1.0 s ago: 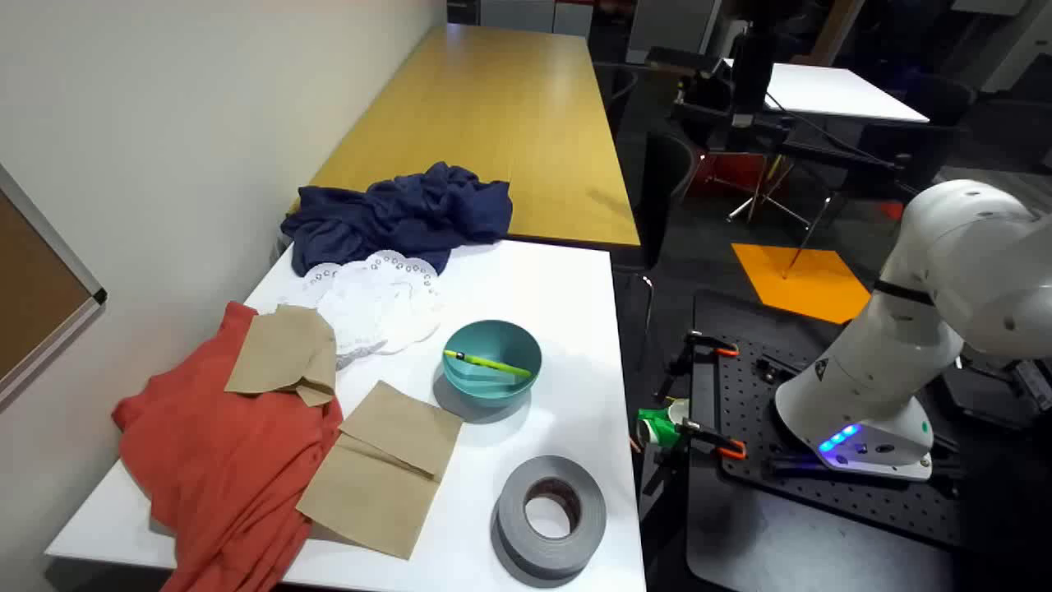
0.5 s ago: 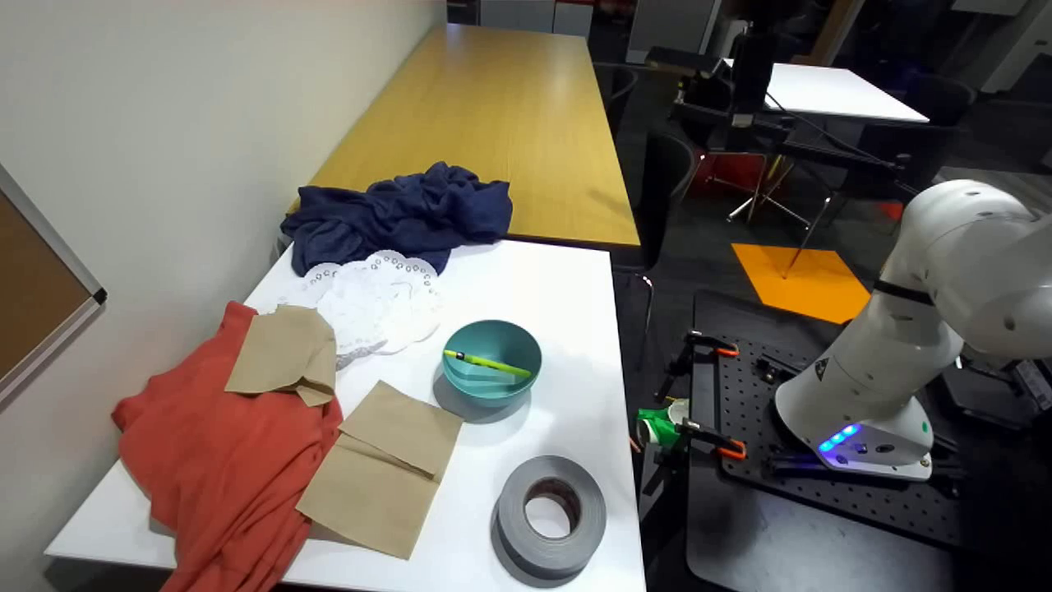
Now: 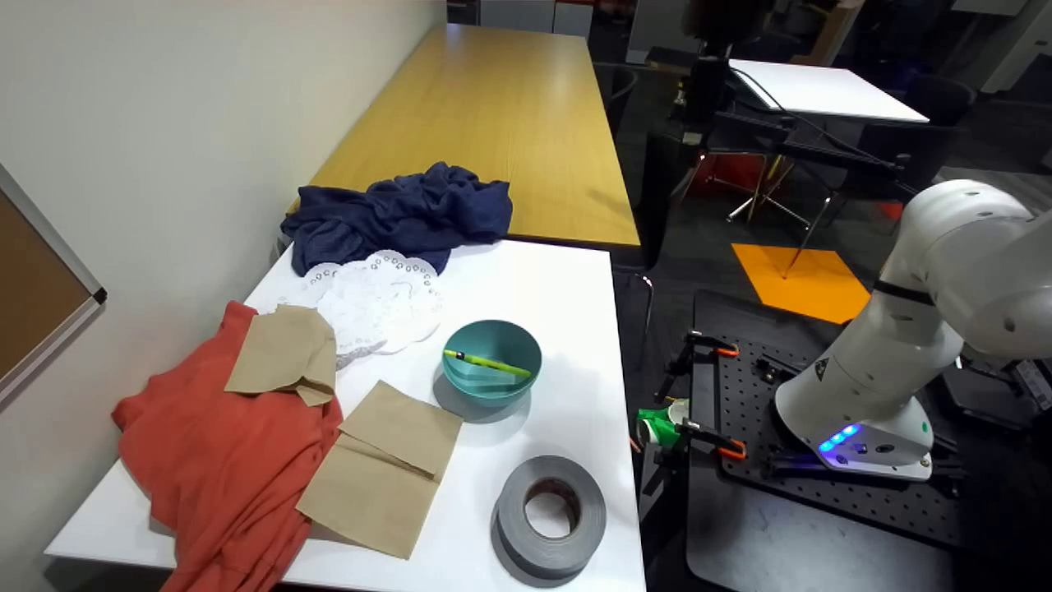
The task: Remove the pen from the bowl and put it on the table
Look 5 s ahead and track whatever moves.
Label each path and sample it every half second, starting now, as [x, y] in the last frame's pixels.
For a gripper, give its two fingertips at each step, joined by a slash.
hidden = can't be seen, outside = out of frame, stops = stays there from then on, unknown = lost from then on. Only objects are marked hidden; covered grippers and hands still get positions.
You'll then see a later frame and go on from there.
yellow-green pen: [487, 363] [487, 363] [487, 363] [487, 363] [487, 363] [487, 363] [487, 363] [488, 363] [486, 333] [484, 296] [486, 261]
gripper: [687, 141]/[684, 163] [607, 182]/[597, 213] [548, 231]/[534, 264] [522, 276]/[509, 311] [502, 302]/[491, 339] [491, 323]/[482, 362] [486, 333]/[476, 371] [485, 342]/[478, 370] [479, 353]/[478, 359] [467, 327]/[464, 333] [477, 251]/[473, 256]

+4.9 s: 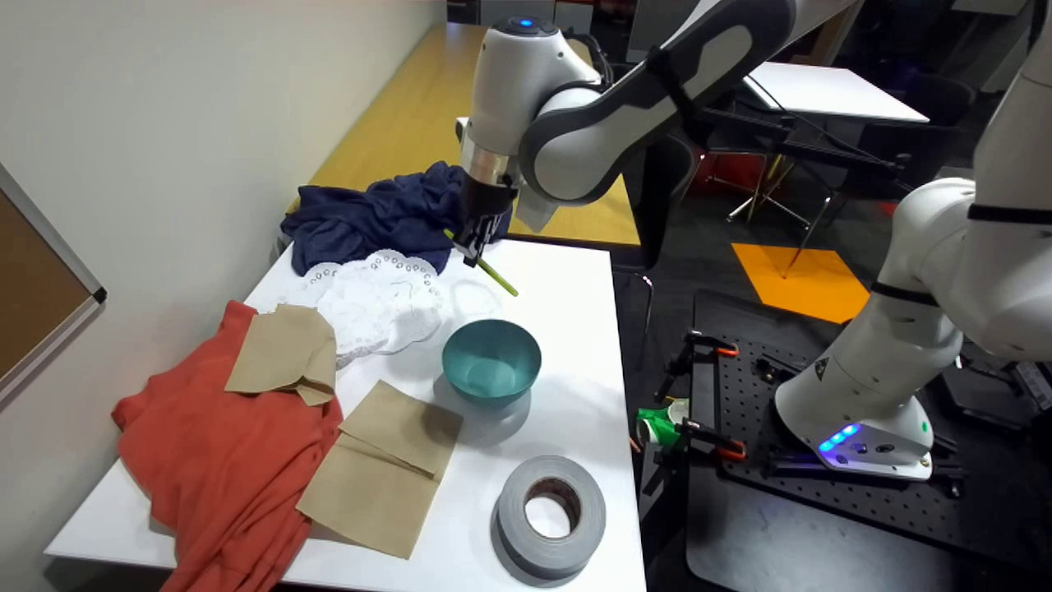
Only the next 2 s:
yellow-green pen: [482, 263] [516, 245] [534, 265] [544, 294] [536, 319]
gripper: [473, 260]/[469, 264] [510, 233]/[506, 237] [528, 257]/[524, 260] [539, 288]/[535, 292] [547, 291]/[533, 303]

